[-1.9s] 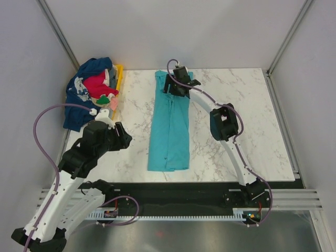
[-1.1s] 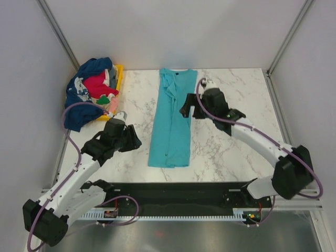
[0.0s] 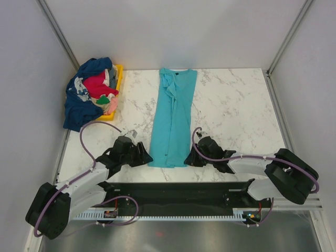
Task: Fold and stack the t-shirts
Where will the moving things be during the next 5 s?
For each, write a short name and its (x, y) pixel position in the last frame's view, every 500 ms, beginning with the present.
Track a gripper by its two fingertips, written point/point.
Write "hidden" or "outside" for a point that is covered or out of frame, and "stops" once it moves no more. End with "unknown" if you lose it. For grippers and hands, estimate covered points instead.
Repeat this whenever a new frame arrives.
teal t-shirt: (173, 118) (174, 119) (177, 121) (177, 110) (177, 106) stops
robot's left gripper: (145, 161)/(152, 159) (151, 165)/(151, 165) (157, 160)/(157, 160) (156, 135)/(156, 135) (157, 110)/(157, 110) (158, 104)/(158, 104) (155, 94)/(159, 92) (151, 122)/(156, 120) (152, 135)/(158, 133) (157, 133)/(161, 131) (163, 133)/(163, 133)
robot's right gripper: (184, 163)/(186, 163) (188, 164)/(188, 164) (197, 167)/(197, 167) (196, 135)/(196, 135) (197, 112)/(197, 112) (195, 109)/(195, 109) (191, 93)/(202, 96) (195, 123)/(205, 126) (193, 132)/(197, 133) stops

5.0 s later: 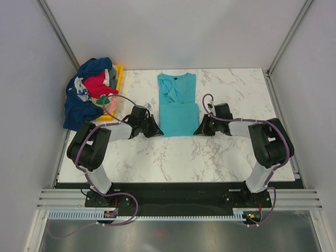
teal t-shirt: (178, 105) (178, 122) (178, 125) (177, 125) (176, 119) (175, 118) (174, 118) (175, 118) (183, 115) (226, 95) (236, 91)
robot's left gripper: (163, 134)/(163, 134) (169, 150)/(169, 150) (164, 151)/(164, 151) (157, 130)/(157, 130) (157, 111)/(157, 111) (150, 98)/(162, 90) (140, 108)/(155, 103) (123, 137)/(140, 134) stops
robot's right gripper: (195, 134)/(195, 134) (204, 141)/(204, 141) (207, 141)/(207, 141) (201, 124)/(201, 124) (196, 103)/(196, 103) (186, 92)/(197, 98) (186, 104)/(200, 107) (187, 105)/(194, 106) (199, 107)/(199, 107) (229, 72)/(246, 71) (205, 84)/(219, 86)

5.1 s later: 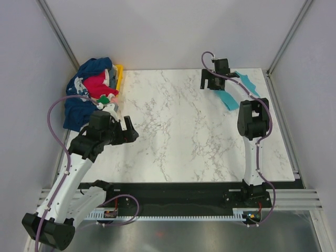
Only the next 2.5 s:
teal t-shirt: (236, 91) (241, 89) (252, 86) stops
robot's right gripper: (202, 87)/(216, 89) (216, 88)/(230, 90) (218, 81)/(231, 83) (210, 76)/(224, 79) (164, 137)/(177, 132) (165, 160)/(179, 152)

